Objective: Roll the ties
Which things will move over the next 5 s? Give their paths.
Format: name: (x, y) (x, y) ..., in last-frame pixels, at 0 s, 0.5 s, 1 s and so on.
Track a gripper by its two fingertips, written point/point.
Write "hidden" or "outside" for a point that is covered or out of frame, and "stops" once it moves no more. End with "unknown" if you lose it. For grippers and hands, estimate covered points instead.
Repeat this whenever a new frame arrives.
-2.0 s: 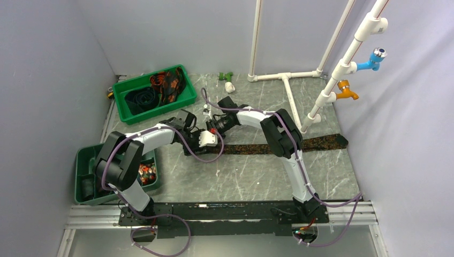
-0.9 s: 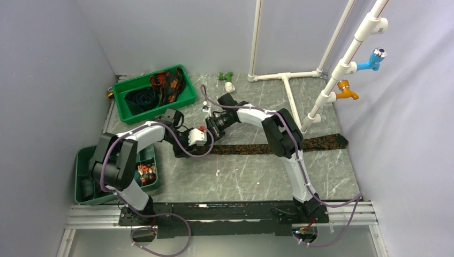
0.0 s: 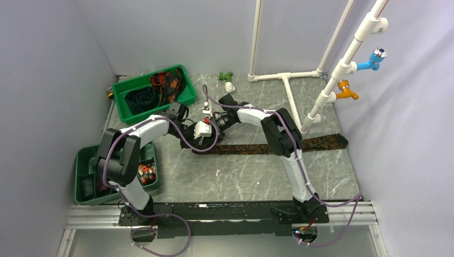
robot's left gripper: (198, 145)/(198, 147) (199, 145)/(199, 147) (199, 138)/(198, 153) (206, 145)/(204, 155) (204, 148)/(204, 151) (204, 148)/(204, 151) (199, 144)/(198, 155) (203, 146)/(202, 150) (211, 147)/(210, 151) stops
robot's right gripper: (202, 145)/(206, 147) (203, 146)/(206, 147) (207, 147)/(207, 147) (208, 146)/(209, 146) (209, 147)/(213, 148) (209, 147)/(209, 147) (213, 149)/(213, 149) (213, 149)/(213, 149) (213, 149)/(213, 149) (214, 147)/(216, 148) (214, 146)/(218, 148)

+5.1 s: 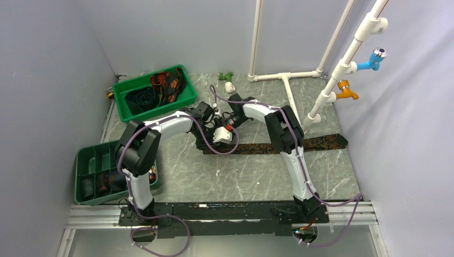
robot's left gripper: (210, 148)/(210, 152) (210, 145)/(209, 154) (210, 141)/(208, 156) (212, 146)/(211, 152) (212, 147)/(211, 151) (209, 148)/(208, 160) (207, 145)/(206, 160) (214, 143)/(212, 156) (213, 146)/(213, 152) (213, 143)/(212, 157) (217, 139)/(216, 155)

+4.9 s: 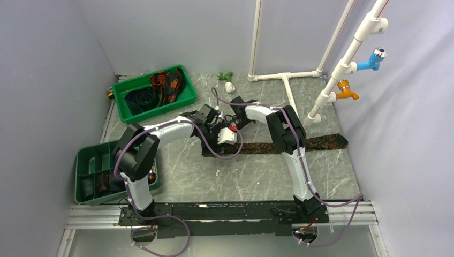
robot's left gripper: (217, 140)/(215, 156) (217, 136)/(216, 151) (214, 148)/(213, 152) (214, 148)/(213, 151) (213, 148)/(213, 152) (213, 148)/(213, 152) (220, 146)/(220, 149) (230, 147)/(230, 150) stops
robot's right gripper: (217, 149)/(217, 149) (217, 149)/(217, 149) (217, 148)/(219, 149) (227, 141)/(231, 140) (237, 147)/(240, 146) (260, 149)/(262, 147) (271, 153)/(273, 152) (279, 155)/(282, 152) (272, 150)/(278, 139) (273, 152)/(277, 142) (275, 150)/(276, 145)

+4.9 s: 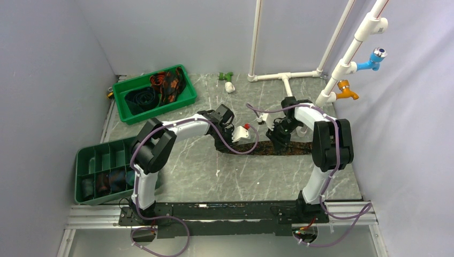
robot's left gripper: (228, 149)/(228, 152) (228, 149)/(228, 152) (228, 149)/(228, 152) (227, 149)/(228, 152) (227, 150)/(227, 153) (227, 150)/(227, 153) (227, 149)/(228, 154) (227, 150)/(227, 154) (227, 150)/(227, 154) (227, 148)/(227, 156) (223, 139)/(225, 156)
robot's right gripper: (275, 151)/(276, 147) (274, 148)/(276, 143) (276, 146)/(276, 146) (277, 155)/(277, 154) (277, 154)/(277, 153) (276, 153)/(278, 147) (253, 140)/(258, 139) (235, 145)/(238, 147) (231, 145)/(234, 147) (231, 150)/(231, 150) (233, 151)/(233, 151)

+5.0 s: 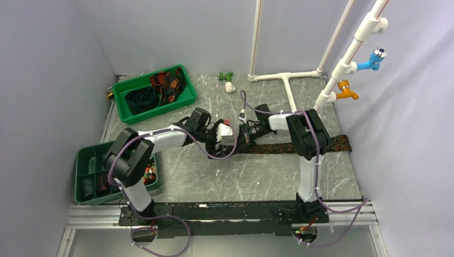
robot's left gripper: (225, 138)/(225, 156) (231, 144)/(231, 156) (231, 146)/(231, 157) (225, 147)/(225, 158) (235, 145)/(235, 151) (236, 145)/(237, 152) (235, 147)/(236, 152) (236, 147)/(236, 152) (236, 147)/(236, 152) (235, 146)/(236, 162) (242, 145)/(243, 154)
robot's right gripper: (233, 150)/(233, 150) (232, 148)/(232, 148) (236, 149)/(237, 149) (237, 150)/(237, 150) (237, 150)/(237, 150) (237, 150)/(237, 150) (243, 147)/(246, 149) (237, 147)/(240, 148) (237, 146)/(238, 146) (243, 149)/(243, 149) (244, 149)/(244, 149)

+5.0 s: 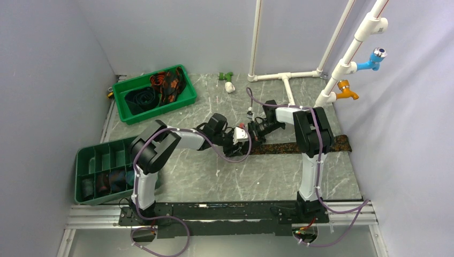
robot's left gripper: (242, 145)/(243, 155) (236, 146)/(236, 157) (231, 147)/(233, 159) (241, 149)/(242, 156) (238, 150)/(238, 156) (237, 151)/(238, 156) (237, 147)/(238, 158) (242, 147)/(242, 156) (239, 149)/(239, 154) (238, 148)/(239, 154) (239, 143)/(241, 156)

